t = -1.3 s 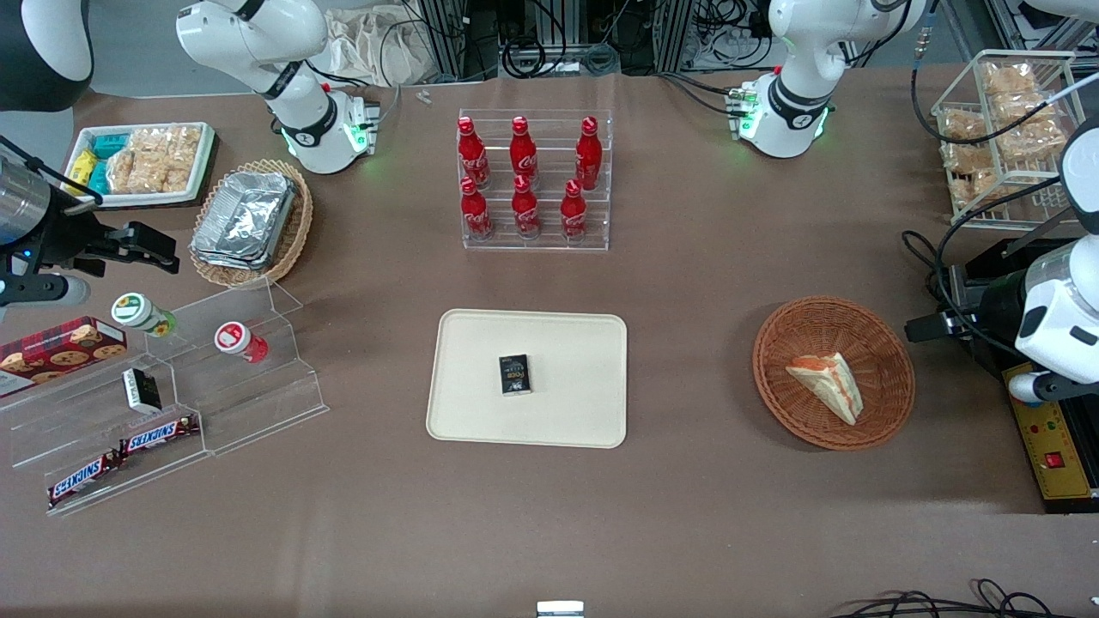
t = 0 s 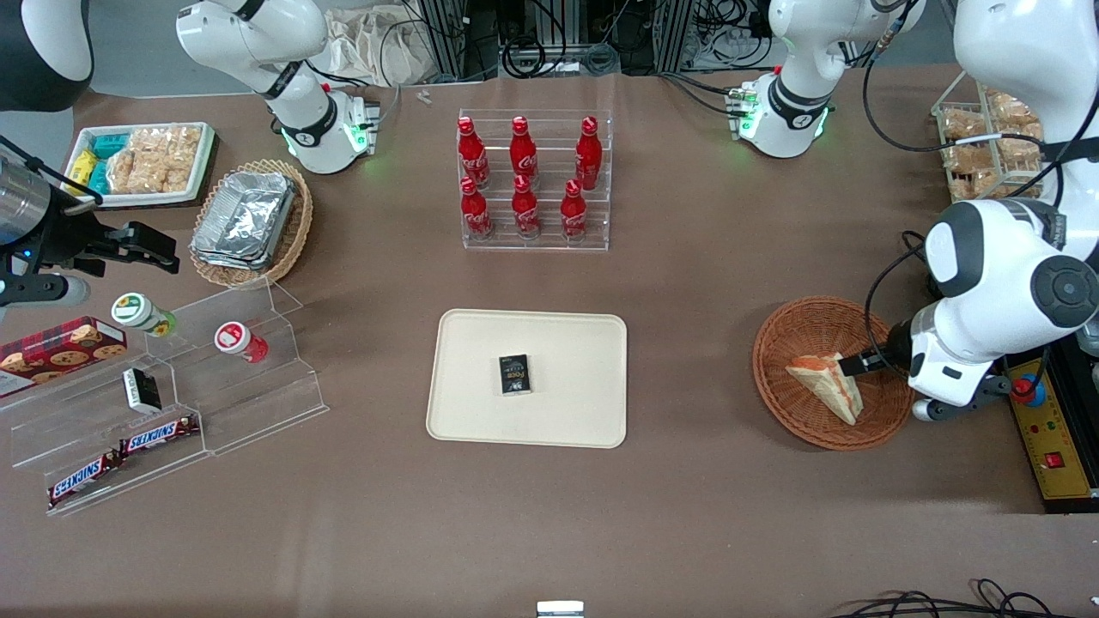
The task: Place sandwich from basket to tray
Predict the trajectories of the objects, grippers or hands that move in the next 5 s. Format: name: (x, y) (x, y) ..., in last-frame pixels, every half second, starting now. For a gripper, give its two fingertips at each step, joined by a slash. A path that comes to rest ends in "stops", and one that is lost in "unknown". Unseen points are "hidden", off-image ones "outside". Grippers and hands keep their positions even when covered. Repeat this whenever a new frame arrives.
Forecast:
wrapped triangular sandwich: (829, 385) (829, 379) (829, 372) (824, 366) (783, 355) (731, 349) (634, 368) (598, 371) stops
right gripper: (841, 360)/(847, 373) (838, 360)/(845, 374) (834, 359)/(843, 375) (825, 356)/(835, 373) (779, 333)/(787, 350) (722, 321)/(732, 336) (620, 360)/(647, 362) (592, 367)/(616, 369) (636, 350)/(650, 359) (680, 334)/(684, 348) (812, 299)/(815, 317)

